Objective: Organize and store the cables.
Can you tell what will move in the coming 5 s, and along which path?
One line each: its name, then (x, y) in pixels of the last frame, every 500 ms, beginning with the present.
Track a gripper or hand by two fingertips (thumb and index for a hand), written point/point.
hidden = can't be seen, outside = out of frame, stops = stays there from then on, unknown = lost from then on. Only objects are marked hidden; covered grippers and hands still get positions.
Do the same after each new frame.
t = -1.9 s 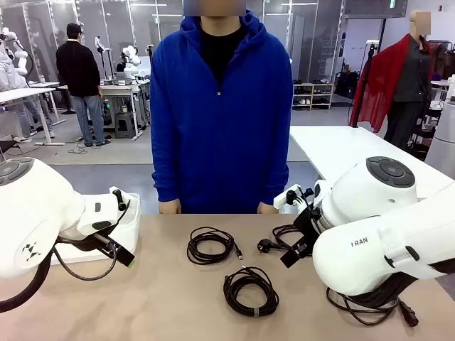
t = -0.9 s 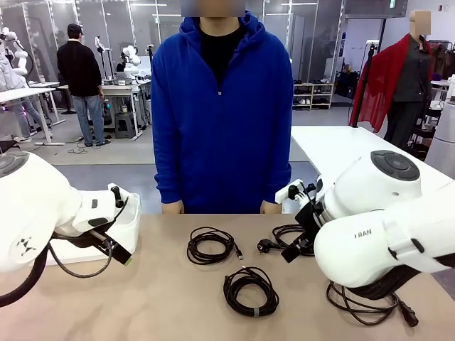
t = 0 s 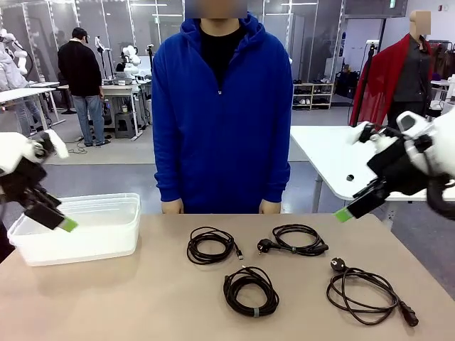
black power cable: (369, 294) (369, 294) (369, 294) (369, 294) (369, 294) (370, 292) (370, 253) (329, 186) (241, 144) (224, 155) (215, 152)
hand on the left: (182, 215)/(178, 220) (182, 215)/(178, 220) (185, 215)/(180, 220) (185, 213)/(181, 219) (188, 211)/(184, 217) (193, 210)/(188, 215) (198, 211)/(193, 215) (214, 201)/(211, 206) (224, 154)/(232, 173) (213, 149)/(220, 159) (198, 150)/(207, 155)
hand on the right: (260, 214)/(265, 220) (259, 214)/(264, 220) (261, 214)/(266, 220) (265, 200)/(270, 204) (321, 240)/(331, 254) (358, 266)/(366, 281) (367, 228)/(363, 238) (337, 162)/(321, 174) (256, 127)/(235, 140) (234, 140)/(225, 149) (228, 142)/(222, 149)
robot's left gripper: (67, 228)/(54, 206) outside outside outside outside stops
robot's right gripper: (358, 200)/(341, 216) (416, 193)/(403, 209) outside outside outside outside outside outside outside (399, 211)/(396, 232) (345, 216)/(339, 238)

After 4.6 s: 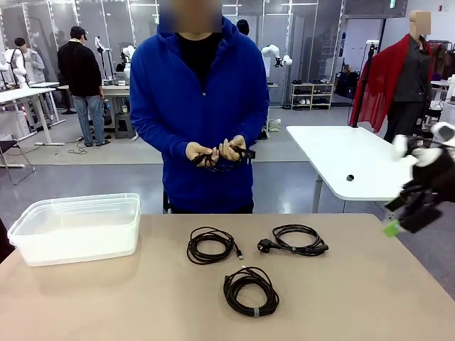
black power cable: (223, 158) (213, 151) (214, 153) (216, 152) (220, 151) (227, 148) (230, 143) (243, 146) (287, 148) (310, 143) (319, 140)
hand on the left: (212, 151)/(217, 158) (194, 150)/(204, 154) (195, 154)/(206, 158) (204, 152)/(208, 159) (204, 153)/(211, 159) (211, 149)/(218, 156) (214, 142)/(215, 151) (235, 147)/(230, 155) (280, 148)/(277, 157) (304, 144)/(301, 152) (317, 138)/(314, 146)
hand on the right: (232, 143)/(226, 151) (227, 142)/(221, 149) (233, 145)/(223, 152) (233, 145)/(225, 154) (232, 144)/(225, 153) (239, 141)/(235, 151) (242, 136)/(235, 146) (253, 139)/(243, 147) (292, 144)/(287, 151) (310, 137)/(306, 144) (321, 134)/(319, 142)
robot's right gripper: (386, 210)/(382, 232) (338, 219)/(332, 241) (320, 228)/(315, 251) (320, 230)/(315, 253) (318, 230)/(313, 253) (303, 230)/(299, 251) (300, 233)/(298, 253) (298, 237)/(295, 256) (297, 244)/(296, 256) (295, 246)/(294, 254) (295, 248)/(294, 252)

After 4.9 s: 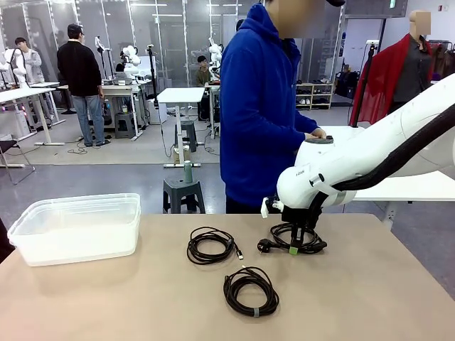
black power cable with gray strap: (294, 239) (298, 235) (304, 221) (296, 217) (288, 215) (283, 221) (279, 234) (255, 244) (217, 268) (197, 276) (187, 291)
robot's right gripper: (295, 248)/(294, 252) (298, 239)/(298, 243) (303, 223)/(302, 226) (297, 215)/(296, 218) (284, 214)/(284, 217) (280, 220)/(280, 224) (278, 239)/(278, 244) (254, 249)/(255, 255) (219, 268)/(220, 275) (191, 272)/(192, 278) (187, 295)/(187, 301)

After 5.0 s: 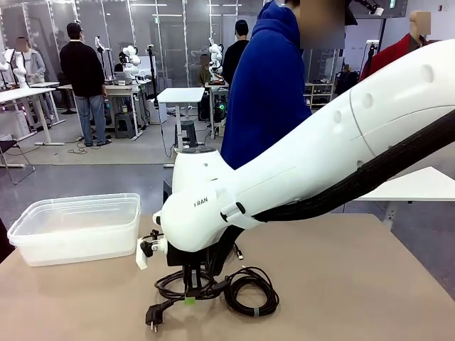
black power cable: hidden hidden hidden hidden hidden hidden hidden (254, 148) (257, 149) (263, 150) (265, 153)
hand on the left: outside outside outside outside outside outside outside (267, 145)/(266, 153) (264, 151)/(262, 159) (267, 154)/(264, 161) (269, 158)/(267, 165)
hand on the right: outside outside outside outside outside outside outside (259, 144)/(259, 153) (262, 149)/(262, 157) (267, 148)/(266, 156) (270, 151)/(270, 159)
robot's right gripper: (187, 295)/(187, 301) (188, 293)/(189, 314) (188, 282)/(189, 305) (198, 264)/(196, 291) (237, 231)/(234, 256) (298, 215)/(291, 236) (356, 214)/(347, 232) (405, 224)/(403, 243) (426, 232)/(427, 254) stops

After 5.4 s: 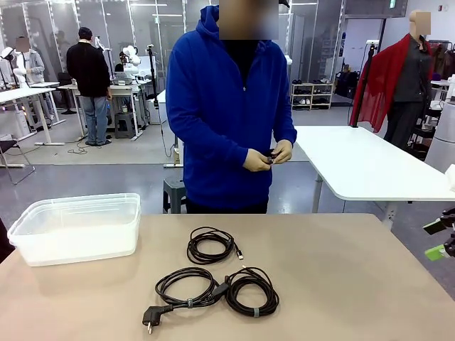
black power cable: (267, 155) (262, 156) (257, 158) (259, 159) (260, 159) (261, 159) (262, 158) (263, 157) (264, 156) (266, 155) (268, 154)
hand on the left: (270, 161)/(269, 168) (265, 164)/(264, 170) (261, 164)/(259, 170) (262, 163)/(262, 169) (264, 163)/(264, 169) (264, 161)/(266, 167) (266, 162)/(268, 166) (268, 162)/(267, 166) (267, 159)/(268, 163) stops
hand on the right: (273, 153)/(274, 161) (267, 156)/(269, 162) (262, 157)/(265, 164) (263, 157)/(267, 165) (263, 157)/(268, 165) (264, 156)/(268, 161) (265, 157)/(269, 161) (267, 156)/(270, 162) stops
robot's left gripper: outside outside outside outside outside outside (49, 263)/(56, 223) (56, 260)/(60, 223) (63, 262)/(67, 224) (109, 269)/(113, 230) (148, 281)/(150, 242)
robot's right gripper: (425, 233)/(426, 255) (423, 228)/(426, 251) (420, 223)/(423, 245) (420, 227)/(424, 249) stops

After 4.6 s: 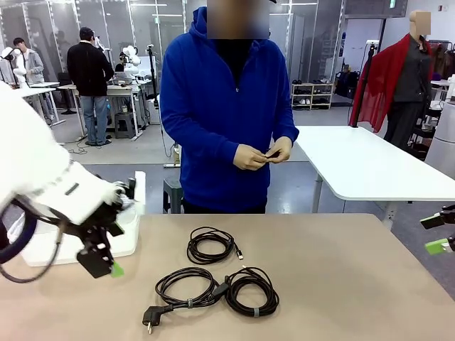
black power cable: (267, 154) (269, 154) (271, 155) (270, 156) (268, 160) (271, 162) (274, 165) (278, 168) (280, 173) (300, 195) (326, 239)
hand on the left: (266, 156)/(268, 161) (269, 157)/(268, 164) (271, 157)/(267, 165) (270, 160)/(266, 165) (268, 161)/(270, 167) (271, 164)/(270, 172) (274, 168)/(272, 175) (278, 175)/(275, 181) (263, 181)/(263, 188) (225, 191)/(229, 194) outside
hand on the right: (267, 154)/(269, 161) (270, 156)/(271, 162) (271, 156)/(272, 163) (270, 156)/(271, 162) (270, 160)/(272, 166) (275, 163)/(276, 169) (284, 165)/(283, 172) (287, 167)/(289, 174) (287, 172)/(292, 179) (308, 194)/(312, 202) (334, 231)/(335, 238)
robot's left gripper: (118, 275)/(121, 236) (152, 282)/(155, 243) (172, 289)/(175, 252) (185, 300)/(185, 266) (187, 309)/(187, 277) (188, 309)/(188, 277) (187, 308)/(187, 277) (187, 315)/(187, 284) (193, 318)/(192, 287) (195, 310)/(195, 296) (195, 312)/(195, 300)

